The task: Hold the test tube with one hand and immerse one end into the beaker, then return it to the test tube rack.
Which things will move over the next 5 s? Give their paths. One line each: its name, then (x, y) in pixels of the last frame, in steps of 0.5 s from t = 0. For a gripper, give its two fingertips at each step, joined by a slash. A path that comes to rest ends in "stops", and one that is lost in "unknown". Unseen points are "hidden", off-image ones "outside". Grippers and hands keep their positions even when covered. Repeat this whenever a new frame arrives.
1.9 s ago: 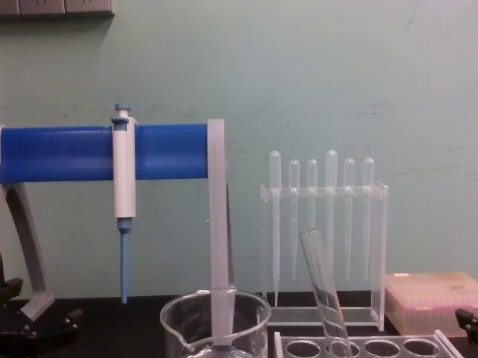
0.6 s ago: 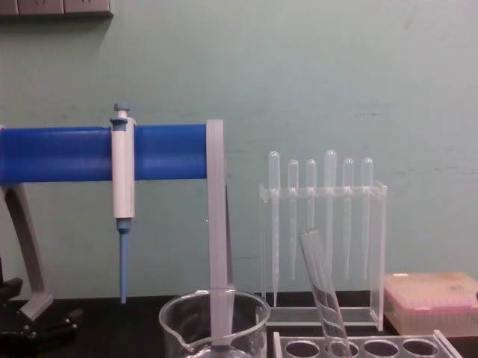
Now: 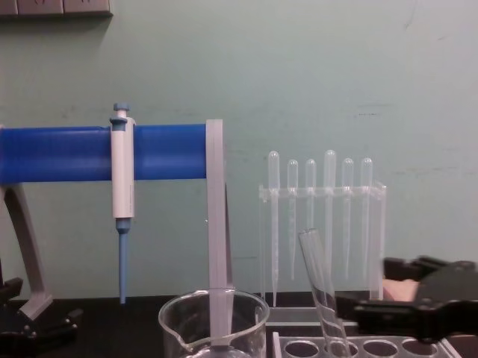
glass test tube: (335, 331) (335, 331) (335, 331) (338, 304) (343, 258) (345, 237) stops
robot's right gripper: (342, 307)/(386, 269) (289, 308)/(330, 273) (295, 294)/(321, 273) (311, 268)/(322, 261) (331, 192)/(343, 189) (331, 171)/(343, 168) (331, 174)/(343, 171) stops

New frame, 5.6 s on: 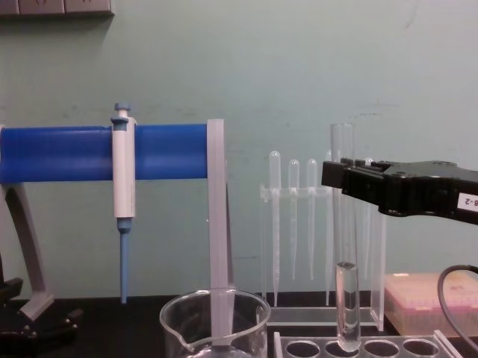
glass test tube: (345, 237) (345, 237) (345, 237) (302, 252) (259, 267) (216, 281) (217, 293) (217, 304) (218, 313) stops
robot's right gripper: (331, 175)/(343, 172) (331, 175)/(343, 172) (331, 175)/(343, 172) (313, 139)/(325, 136) (214, 120)/(228, 118) (200, 217)/(213, 211) (202, 253)/(215, 246) stops

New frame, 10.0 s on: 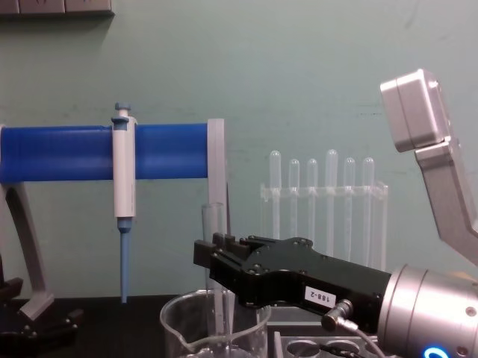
glass test tube: (218, 313) (218, 313) (218, 313) (218, 313) (218, 313) (218, 313) (218, 313) (218, 313) (218, 313) (237, 296) (288, 255)
robot's right gripper: (202, 252)/(215, 245) (202, 252)/(215, 245) (202, 252)/(215, 245) (202, 252)/(215, 245) (202, 252)/(215, 245) (202, 252)/(215, 245) (202, 252)/(215, 245) (202, 252)/(215, 245) (202, 252)/(215, 245) (195, 207)/(208, 201) (226, 71)/(240, 69)

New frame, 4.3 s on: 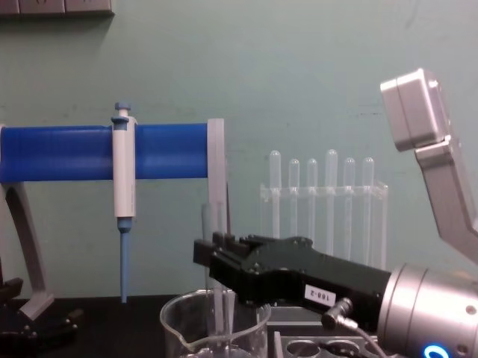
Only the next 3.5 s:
glass test tube: (217, 312) (268, 271) (318, 231) (347, 224) (344, 266) (340, 307) (335, 329) (333, 332)
robot's right gripper: (201, 251)/(214, 244) (197, 116)/(211, 112) (303, 82)/(316, 79) (336, 179)/(348, 174) (329, 209)/(341, 204) (324, 251)/(336, 244) (314, 281)/(326, 272) (377, 334)/(415, 306)

